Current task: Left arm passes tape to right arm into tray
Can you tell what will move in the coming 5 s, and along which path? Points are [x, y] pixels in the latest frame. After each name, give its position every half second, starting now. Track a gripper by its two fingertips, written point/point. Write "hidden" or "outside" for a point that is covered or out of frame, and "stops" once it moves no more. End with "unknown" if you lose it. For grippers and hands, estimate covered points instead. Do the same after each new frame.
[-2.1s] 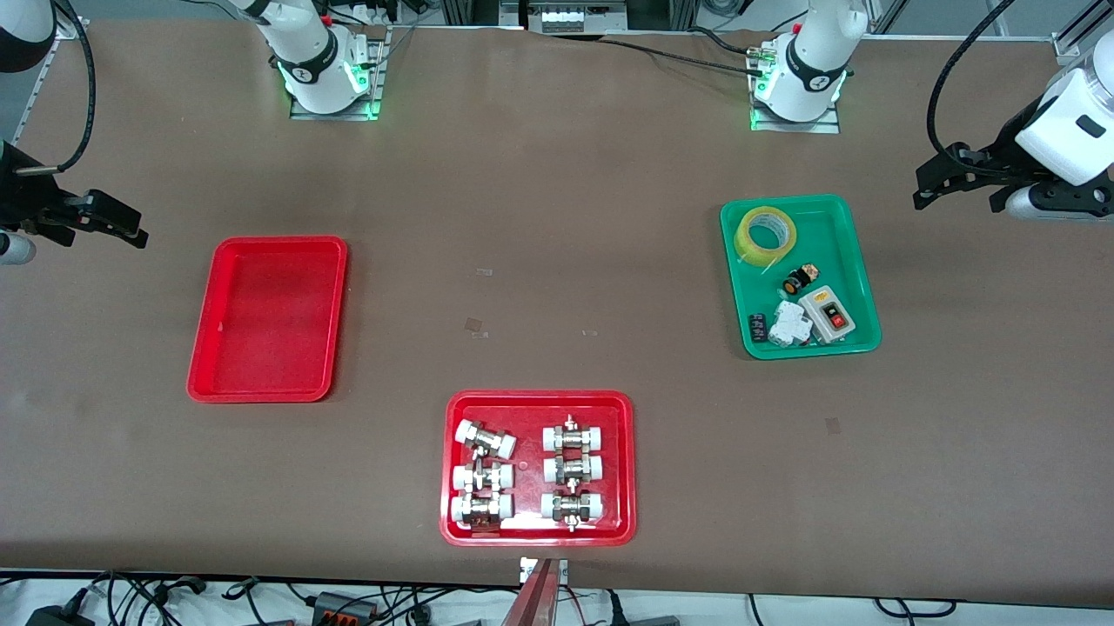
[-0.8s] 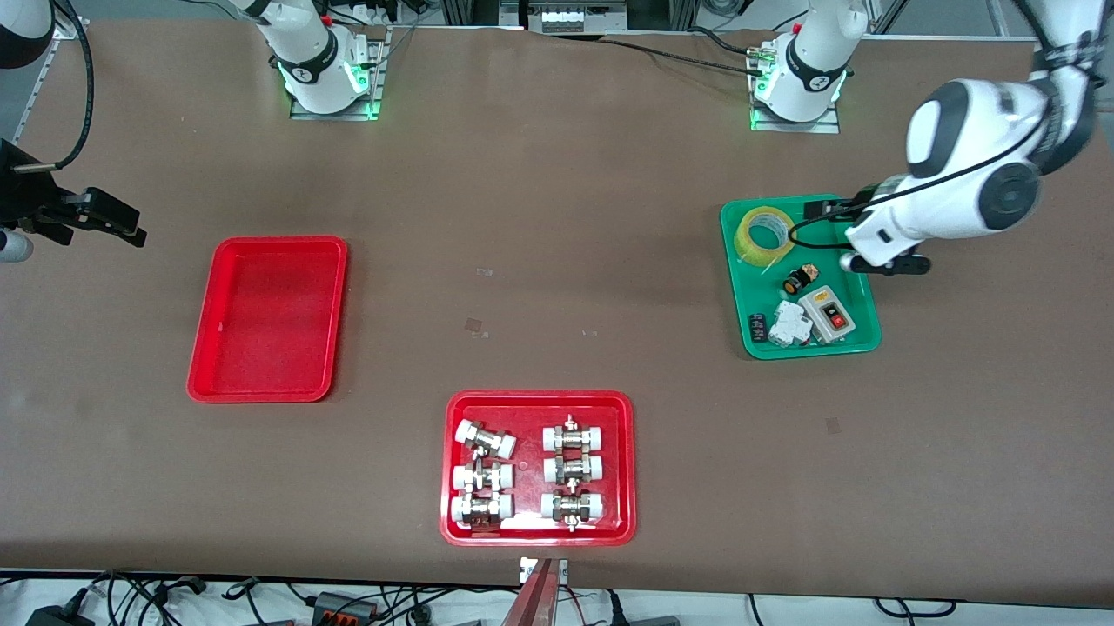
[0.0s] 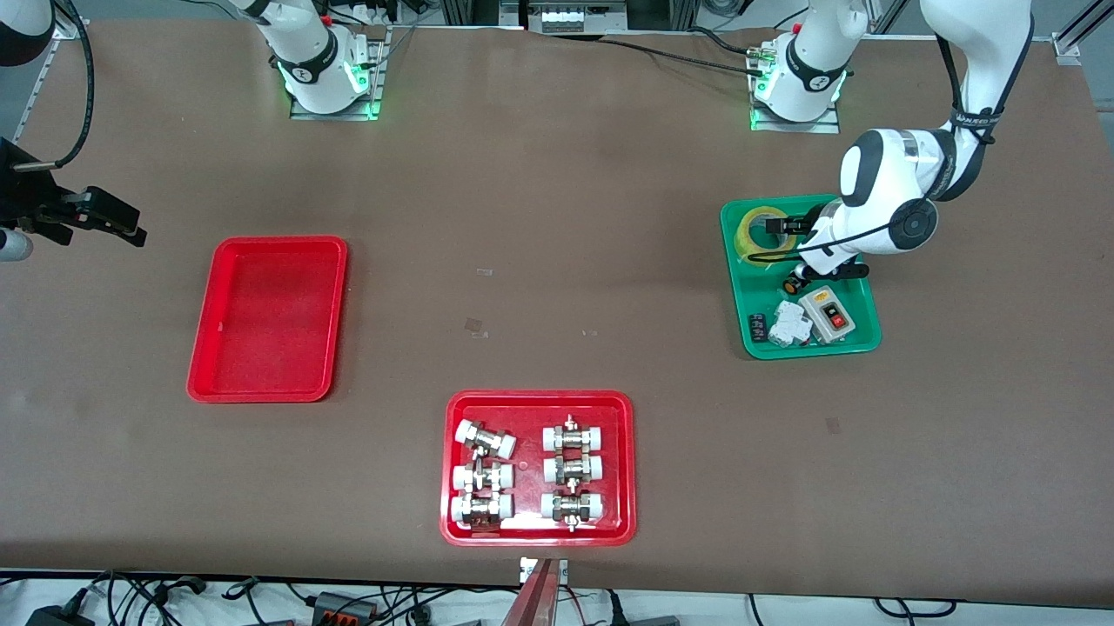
yellow tape roll: [764, 235] [762, 233] [760, 231] [763, 231] [736, 222] [657, 196] [577, 171] [552, 163] stops
robot's left gripper: [771, 226]/[812, 225] [772, 226]/[794, 225] [777, 227]/[786, 226] [781, 230]/[791, 230] [761, 219]/[772, 219] [639, 157]/[650, 159] [579, 157]/[591, 158] stops
robot's right gripper: [73, 238]/[141, 240] [71, 238]/[140, 240] [71, 238]/[139, 240] [71, 238]/[140, 240] [104, 246]/[169, 245] [211, 259]/[265, 251] [351, 238]/[391, 213] [430, 213]/[472, 182] [484, 183]/[530, 155] [509, 183]/[557, 157] [509, 186]/[557, 161]

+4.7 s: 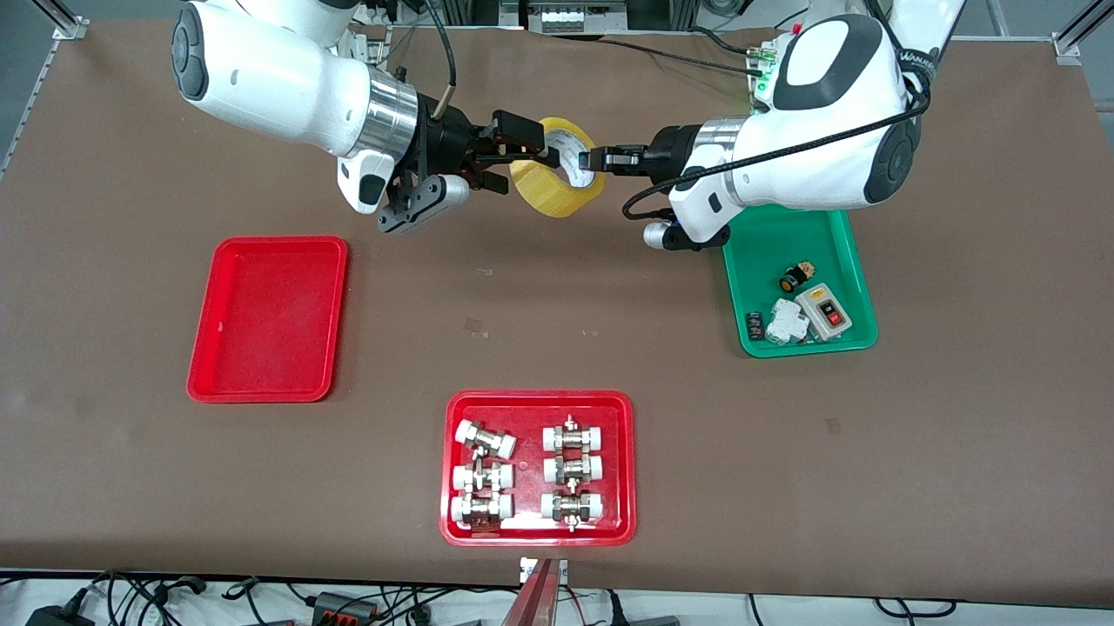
yellow tape roll: [557, 167] [557, 167] [559, 167] [559, 172] [547, 198] [402, 323] [344, 322] [287, 320] [273, 321] [269, 322] [262, 323]
robot's left gripper: [580, 161]/[591, 162] [580, 161]/[591, 162] [580, 162]/[592, 163] [580, 159]/[603, 160] [689, 168]/[739, 166] [827, 191]/[887, 196] [880, 195]/[950, 202] [913, 194]/[984, 203] [945, 189]/[1024, 195] [944, 199]/[1018, 199] [946, 200]/[1021, 200]
robot's right gripper: [509, 186]/[557, 161] [513, 186]/[556, 164] [526, 182]/[554, 167] [526, 184]/[554, 171] [513, 211]/[540, 202] [365, 322]/[381, 329] [250, 328]/[255, 332] [256, 321]/[262, 319] [253, 312]/[260, 309] [250, 305]/[263, 301] [221, 319]/[250, 305]

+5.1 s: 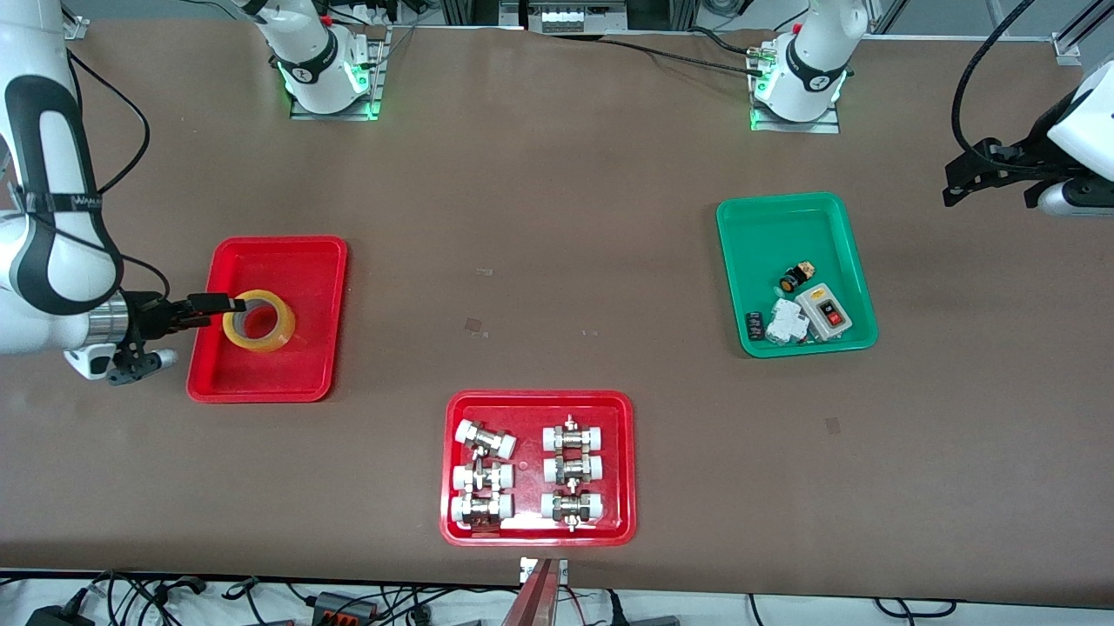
robot's right gripper: [211, 319]/[243, 305] [141, 320]/[194, 311] [89, 284]/[153, 281] [67, 305]/[137, 304] [44, 303]/[116, 304] [68, 263]/[136, 263] [78, 255]/[145, 255] [78, 253]/[145, 253] [78, 252]/[145, 252] [83, 251]/[150, 251] [80, 243]/[147, 242]

